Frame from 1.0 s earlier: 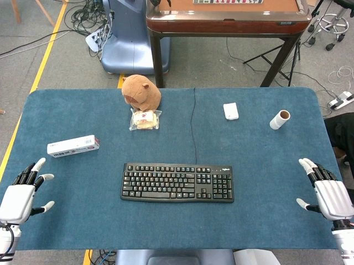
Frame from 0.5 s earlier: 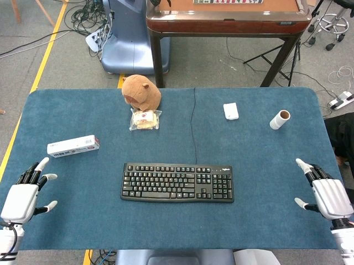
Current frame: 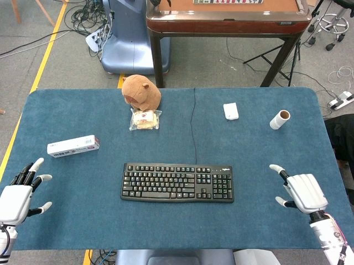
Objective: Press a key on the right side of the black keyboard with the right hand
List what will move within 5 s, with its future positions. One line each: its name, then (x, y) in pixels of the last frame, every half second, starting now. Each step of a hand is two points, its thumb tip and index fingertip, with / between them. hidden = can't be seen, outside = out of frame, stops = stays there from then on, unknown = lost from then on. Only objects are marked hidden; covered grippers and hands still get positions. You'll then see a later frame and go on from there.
left robot hand: (51, 203)/(51, 177) (49, 203)/(49, 177) (47, 203)/(47, 177) (44, 203)/(44, 176) (43, 203)/(42, 176) (40, 203)/(39, 176) (39, 203)/(38, 177) (38, 204)/(36, 177) (38, 204)/(36, 178) (39, 204)/(38, 177) (42, 202)/(41, 176)
right robot hand: (277, 198)/(271, 166) (255, 206)/(244, 180) (242, 211)/(229, 188) (238, 212)/(226, 190) (234, 214)/(221, 192) (235, 215)/(223, 195) (231, 216)/(219, 196) (230, 216)/(218, 196) (230, 216)/(218, 196) (230, 212)/(218, 192) (246, 203)/(236, 180)

